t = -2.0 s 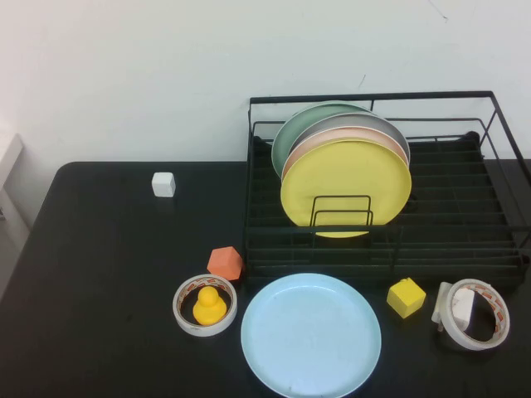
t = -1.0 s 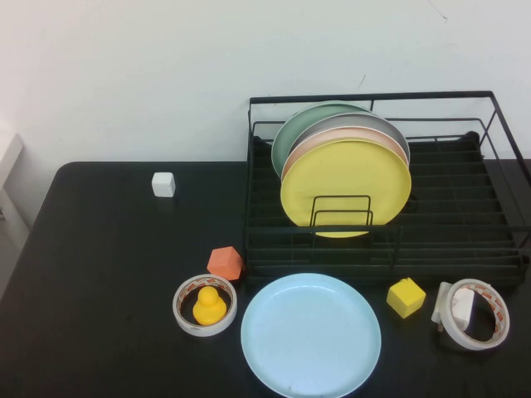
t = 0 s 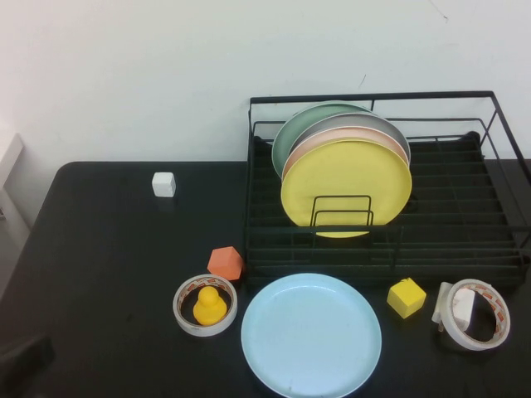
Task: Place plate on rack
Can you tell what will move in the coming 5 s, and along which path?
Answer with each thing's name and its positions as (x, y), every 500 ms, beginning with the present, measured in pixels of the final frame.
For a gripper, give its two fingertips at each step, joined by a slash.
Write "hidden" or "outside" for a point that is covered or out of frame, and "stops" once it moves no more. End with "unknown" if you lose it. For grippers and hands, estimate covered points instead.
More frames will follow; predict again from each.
light blue plate: (311, 336) (311, 336) (311, 336) (311, 336) (311, 336) (311, 336) (319, 339) (312, 343) (341, 330) (397, 311) (418, 252)
robot's left gripper: (46, 347)/(46, 347) (123, 280)/(123, 280) (204, 348)/(240, 360) (233, 341)/(269, 343) (233, 338)/(265, 340) (236, 334)/(267, 334) (251, 340)/(254, 340) (255, 327)/(255, 327) (237, 307)/(237, 307) (319, 285)/(320, 285) (317, 250)/(317, 250)
robot's right gripper: outside outside outside outside outside outside outside outside outside (517, 300)/outside (452, 299)/(460, 282)

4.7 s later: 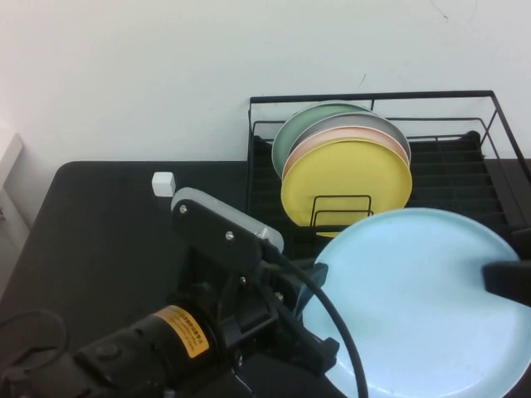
light blue plate: (418, 306) (418, 217) (417, 127) (383, 128) (348, 151) (348, 163) (348, 190) (348, 203) stops
robot's left gripper: (319, 271)/(320, 271) (312, 249)/(321, 254) (223, 214)/(261, 222) (118, 247)/(118, 247) (162, 295)/(162, 295) (162, 295)/(162, 295) (162, 295)/(162, 295) (150, 288)/(150, 288) (66, 322)/(66, 322) outside outside
robot's right gripper: (484, 275)/(510, 248) (444, 282)/(447, 272) (453, 143)/(458, 131) (409, 87)/(410, 75) (371, 148)/(373, 139) (372, 160)/(373, 151) (370, 162)/(377, 132) (412, 52)/(426, 24) outside outside outside

